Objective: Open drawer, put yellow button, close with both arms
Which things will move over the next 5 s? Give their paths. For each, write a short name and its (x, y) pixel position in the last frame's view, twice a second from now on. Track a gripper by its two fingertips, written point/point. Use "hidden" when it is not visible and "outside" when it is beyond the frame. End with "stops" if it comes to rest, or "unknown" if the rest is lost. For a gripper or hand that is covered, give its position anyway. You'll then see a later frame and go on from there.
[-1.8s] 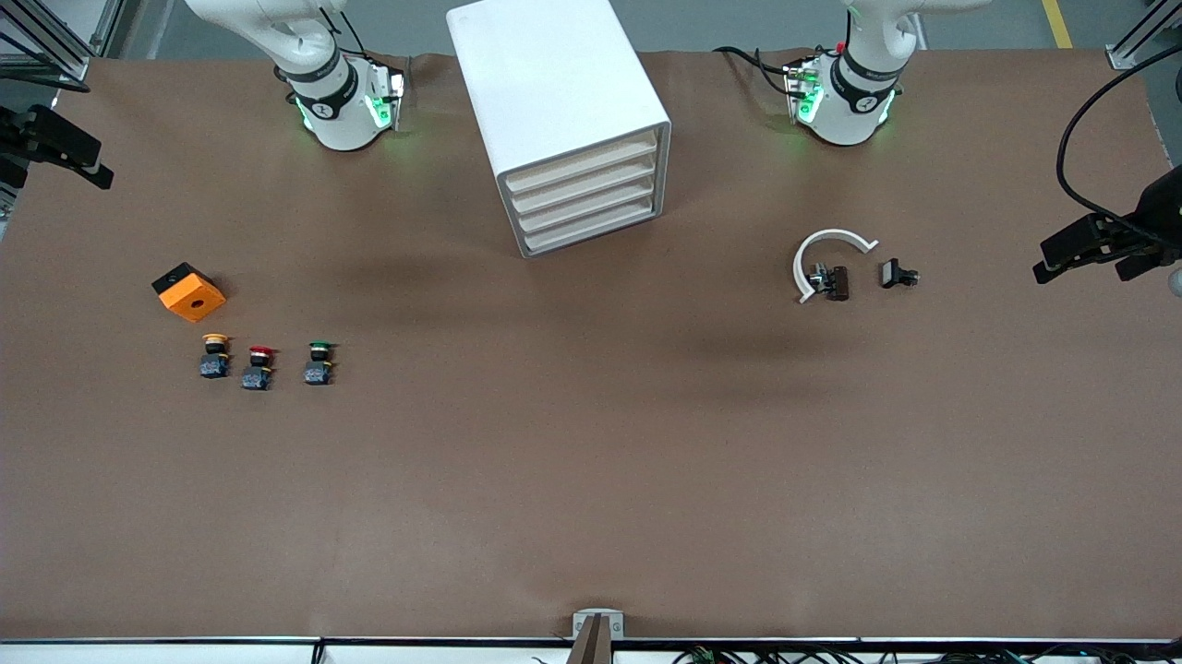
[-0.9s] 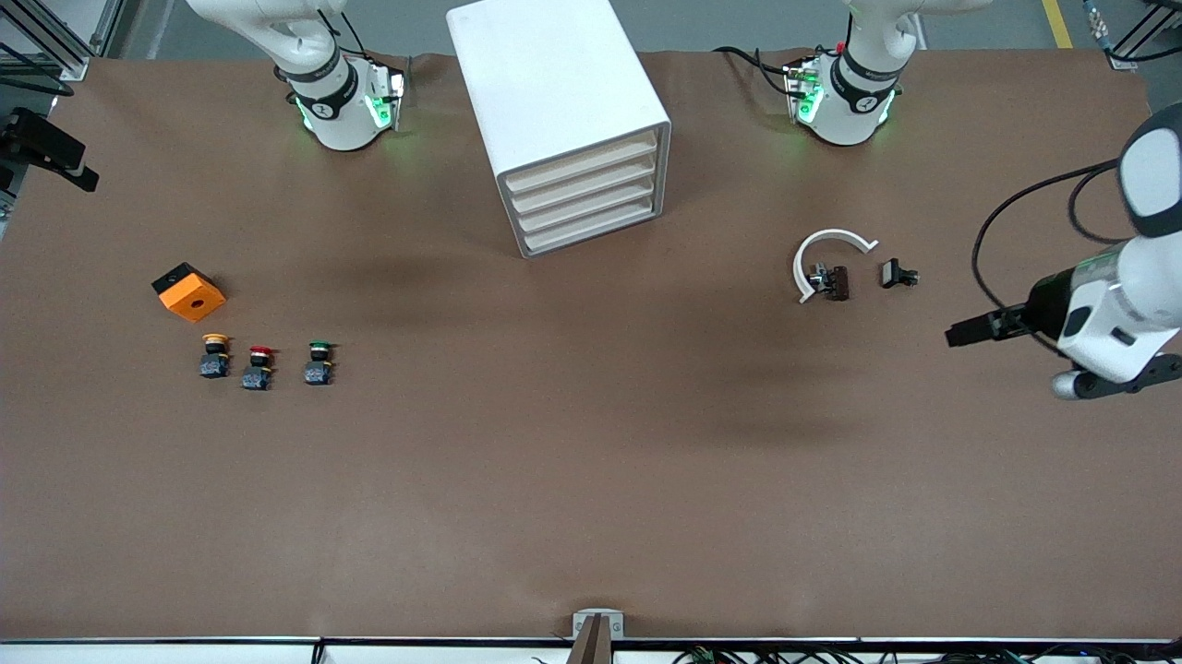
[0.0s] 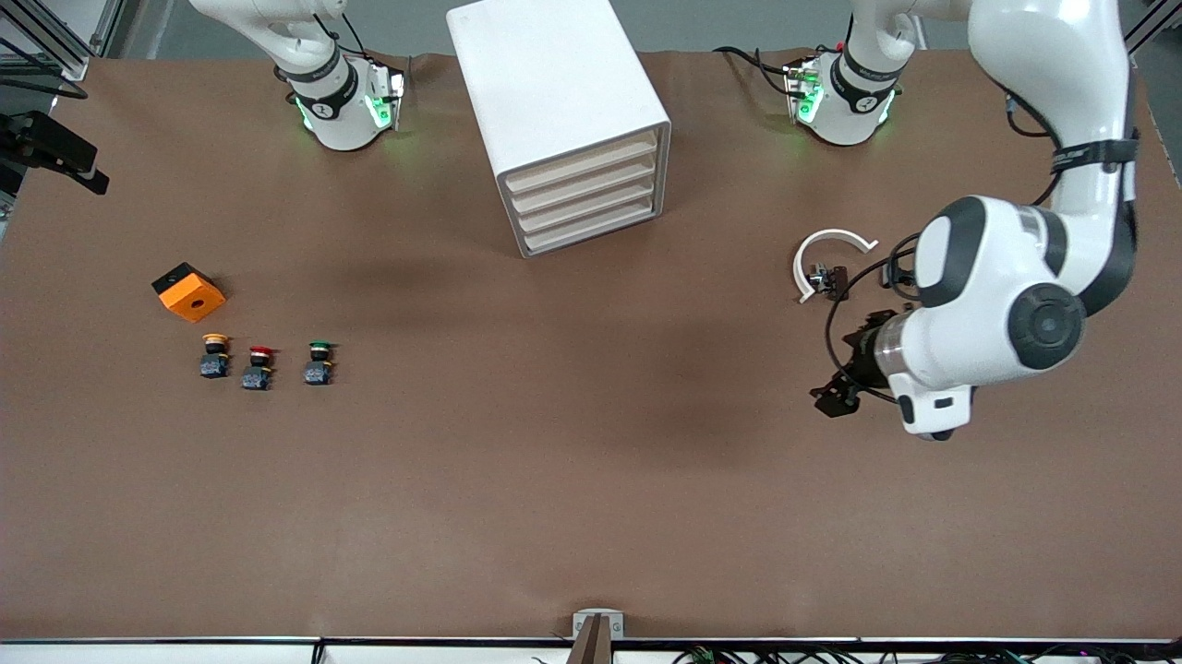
white drawer: (561, 90) (561, 90) (561, 90) (561, 90) (561, 90) (561, 90) (561, 90) (566, 104) (574, 125) (582, 147) (595, 173)
robot's left gripper: (817, 394)/(847, 344) (749, 388)/(760, 331) (700, 349)/(709, 293) (661, 265)/(677, 218) (634, 218)/(643, 181) (622, 188)/(625, 167) (618, 176)/(620, 156) (611, 154)/(611, 147) (616, 161)/(616, 155) (634, 190)/(634, 185) (651, 220)/(652, 215)
robot's right gripper: (23, 186)/(104, 187) (56, 245)/(130, 244) (44, 281)/(114, 284) (74, 327)/(135, 329) (121, 368)/(175, 367) (153, 374)/(202, 374) (180, 367)/(227, 364) (182, 363)/(228, 361) (185, 364)/(230, 361) (203, 366)/(223, 365) (204, 365)/(224, 364)

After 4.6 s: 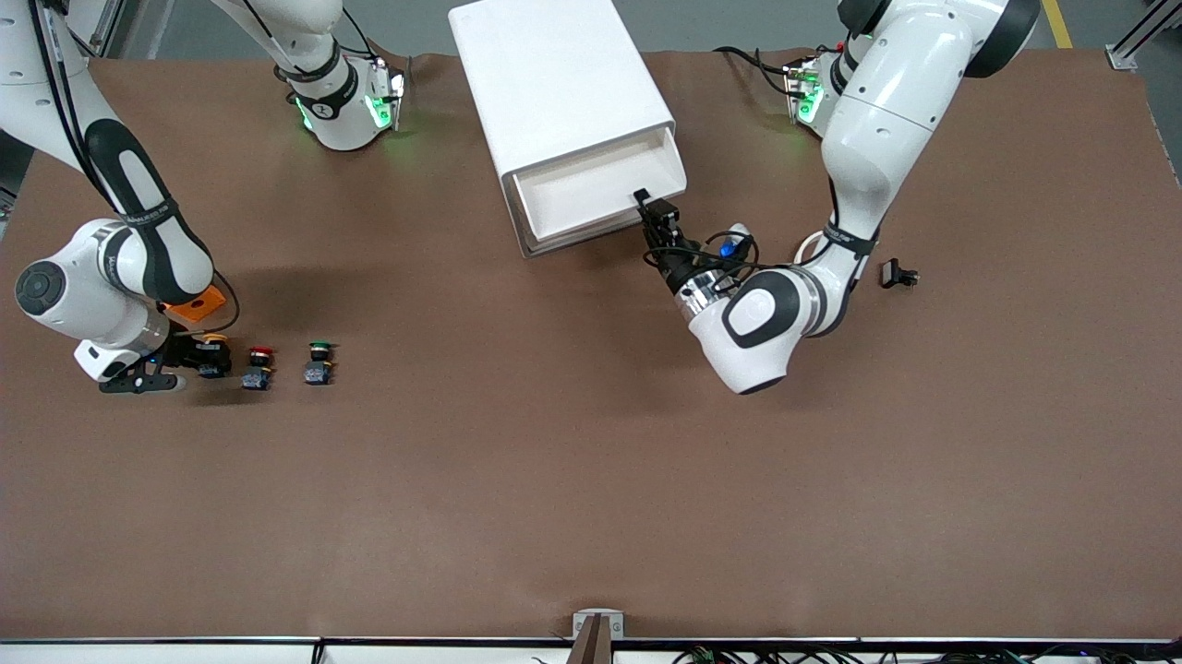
yellow push button: (214, 356) (211, 354) (237, 341) (305, 315) (393, 288) (488, 249) (561, 210) (611, 199) (626, 199) (638, 198) (641, 201)
white drawer: (584, 151) (598, 179) (601, 187) stops
robot's left gripper: (637, 197)/(637, 192) (654, 225)/(655, 220) (660, 235)/(661, 228) (670, 257)/(675, 226) (709, 287)/(723, 240) (762, 319)/(795, 272) (820, 350)/(865, 312) (854, 347)/(902, 311) (879, 402)/(924, 365) (814, 411)/(863, 385) (734, 389)/(785, 371)
robot's right gripper: (203, 366)/(223, 365) (203, 364)/(223, 362) (201, 352)/(222, 355) (295, 320)/(315, 331) (379, 293)/(395, 311) (471, 251)/(486, 271) (544, 208)/(558, 229) (594, 205)/(608, 223) (608, 205)/(623, 221) (619, 203)/(634, 218) (624, 187)/(652, 215)

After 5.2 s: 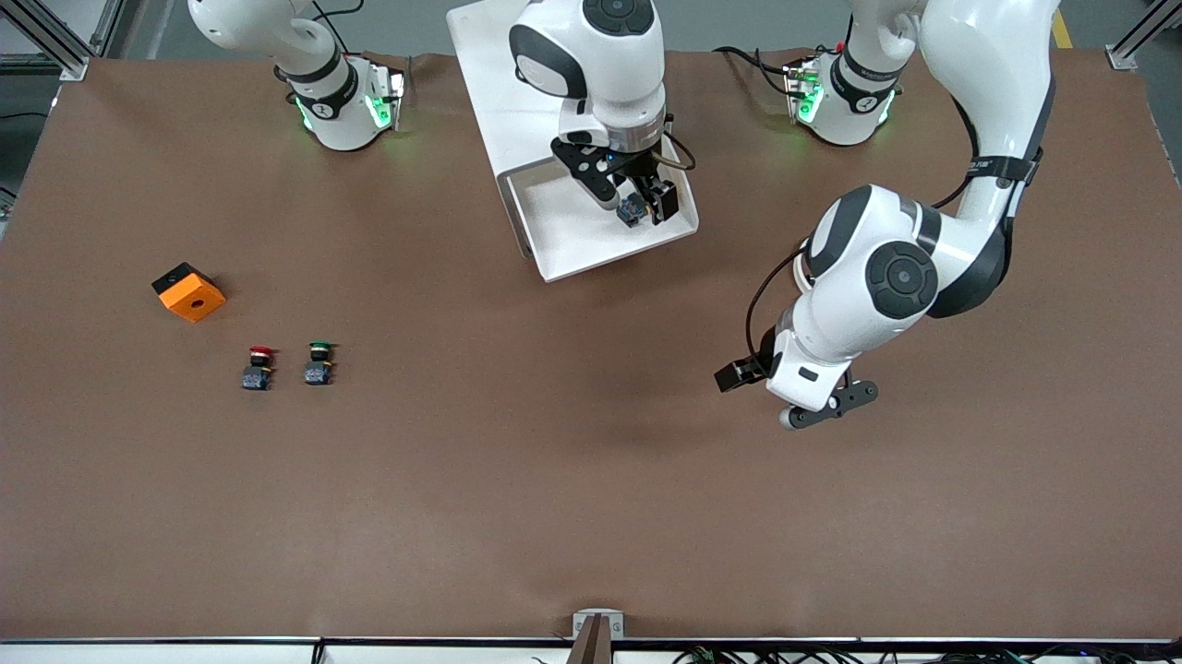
white drawer: (597, 190) (597, 190) (597, 190) (597, 190) (594, 184) (586, 161) (575, 127) (565, 101) (563, 96) stops
robot's left gripper: (726, 385)/(777, 367) (684, 364)/(734, 345) (645, 341)/(695, 320) (625, 315)/(674, 295) (605, 281)/(654, 258) (595, 251)/(643, 229) (582, 233)/(629, 210) (570, 220)/(616, 195) (561, 210)/(605, 184) (559, 207)/(602, 182) (580, 257)/(624, 229)
robot's right gripper: (621, 184)/(656, 219) (571, 198)/(615, 234) (453, 208)/(510, 240) (329, 232)/(396, 252) (155, 256)/(221, 258) (44, 259)/(117, 254) (28, 258)/(105, 252) outside/(73, 224) outside/(74, 208) (3, 207)/(81, 204) (13, 181)/(89, 177)

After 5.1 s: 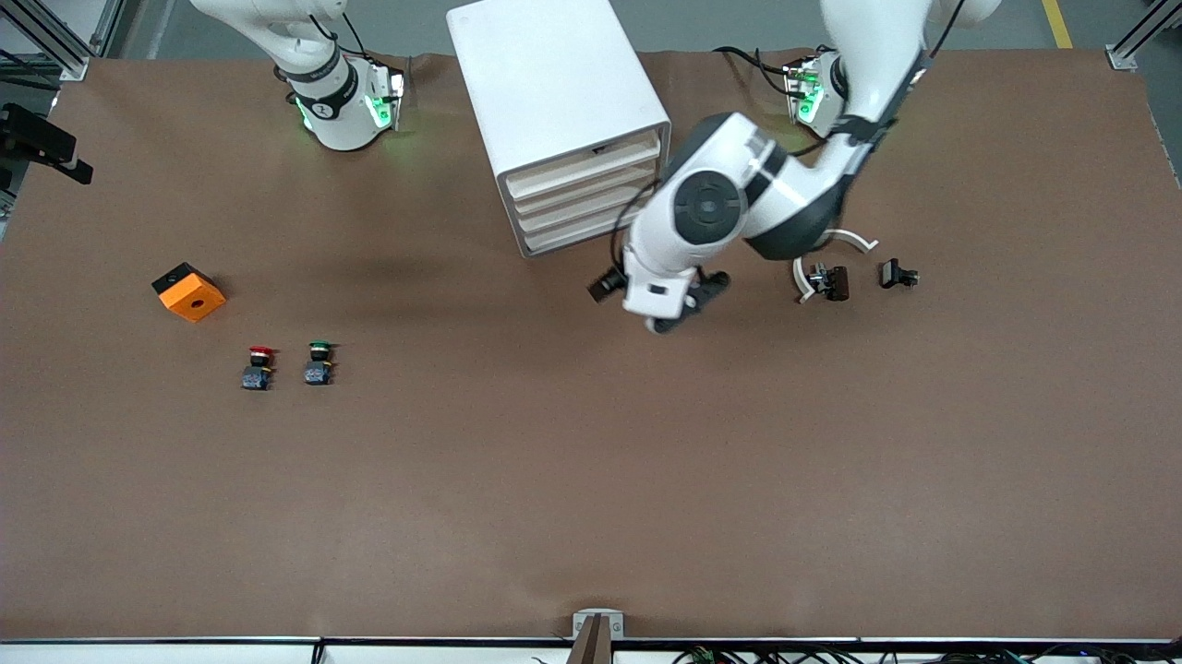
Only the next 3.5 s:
robot's left gripper: (604, 288)/(647, 257) (756, 331)/(807, 296) (928, 291)/(989, 268) (1005, 287)/(1068, 271) (997, 279)/(1066, 273) (1017, 251)/(1090, 246) (1010, 226)/(1086, 223) (1001, 223)/(1077, 222)

